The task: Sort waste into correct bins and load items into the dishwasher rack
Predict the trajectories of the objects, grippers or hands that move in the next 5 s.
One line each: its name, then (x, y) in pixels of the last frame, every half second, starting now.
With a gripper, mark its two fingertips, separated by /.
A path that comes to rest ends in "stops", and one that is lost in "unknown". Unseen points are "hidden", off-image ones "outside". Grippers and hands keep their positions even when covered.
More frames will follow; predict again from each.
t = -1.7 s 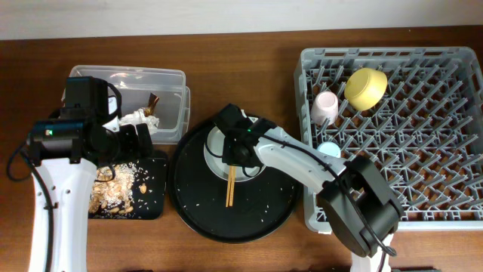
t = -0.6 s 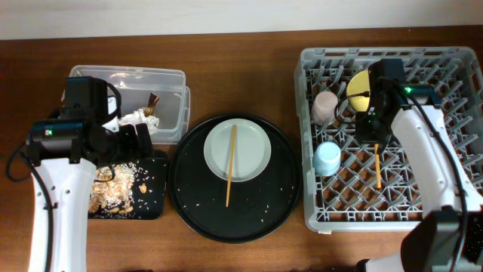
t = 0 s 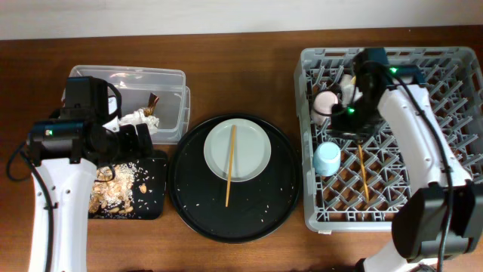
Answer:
wooden chopstick: (230, 166) (230, 166) (246, 159) (307, 145) (363, 151) (356, 174) (353, 184) stops
robot's right gripper: (332, 136)/(339, 137) (217, 146)/(231, 146) (232, 162)/(233, 162) (335, 137)/(336, 137) (357, 149)/(362, 149) (340, 115)/(348, 115) (299, 81)/(335, 85) (360, 113)/(411, 102) (368, 188)/(417, 176) (330, 167)/(368, 162) (329, 169)/(369, 161)

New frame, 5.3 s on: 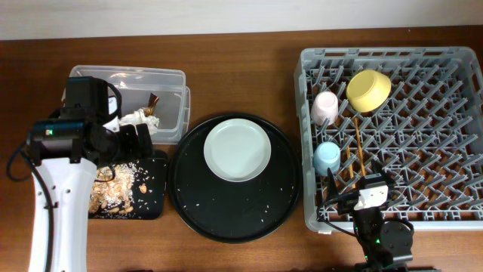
white round plate: (237, 150) (237, 150) (237, 150) (238, 150) (277, 138) (374, 113) (359, 132) stops
robot's left gripper: (105, 158)/(148, 146) (107, 142)/(149, 130) stops
robot's right gripper: (329, 169)/(369, 161) (323, 171)/(362, 158) (240, 146)/(260, 135) (213, 176)/(221, 168) (217, 165)/(217, 165) (370, 121)/(370, 121) (362, 120)/(362, 120) (346, 81)/(372, 80) (264, 113)/(298, 95) (289, 120)/(329, 93) (353, 191)/(403, 175)

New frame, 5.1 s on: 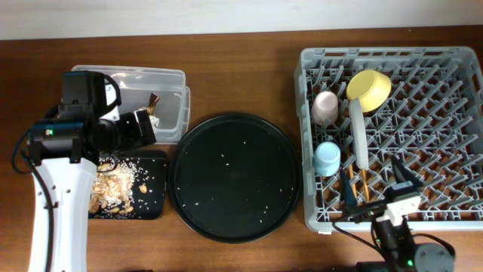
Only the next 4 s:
robot's left gripper: (108, 142)/(150, 130) (108, 142)/(150, 129) (108, 142)/(150, 129) (108, 142)/(150, 129) (101, 142)/(147, 131) (109, 171)/(153, 167) (128, 171)/(166, 169) stops

